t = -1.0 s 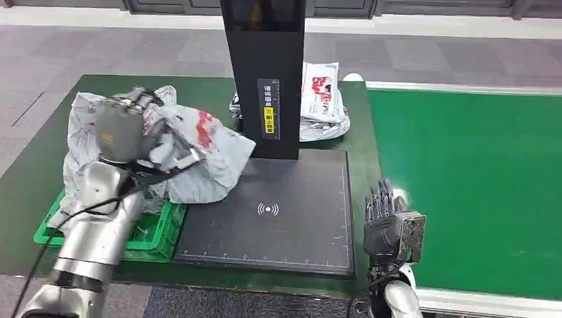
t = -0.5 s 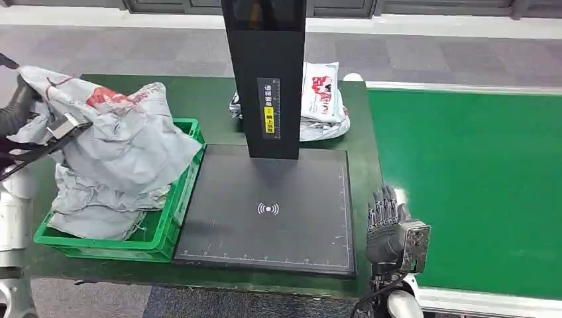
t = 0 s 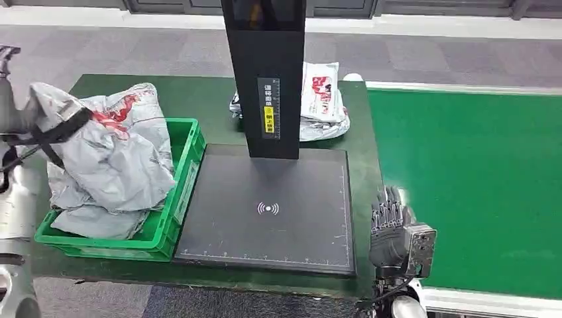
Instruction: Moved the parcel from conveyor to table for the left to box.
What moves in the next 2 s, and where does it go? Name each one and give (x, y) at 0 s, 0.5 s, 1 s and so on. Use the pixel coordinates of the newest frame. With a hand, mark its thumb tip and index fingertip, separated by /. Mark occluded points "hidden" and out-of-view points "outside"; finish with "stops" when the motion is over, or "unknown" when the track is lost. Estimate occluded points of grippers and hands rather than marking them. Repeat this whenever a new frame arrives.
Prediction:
grey plastic parcel with red print: (107, 148) (128, 182) (131, 185) stops
left robot hand: (42, 104)/(18, 53) (128, 146)/(132, 119) (143, 151)/(155, 130) (132, 145)/(131, 110) (112, 146)/(95, 110)

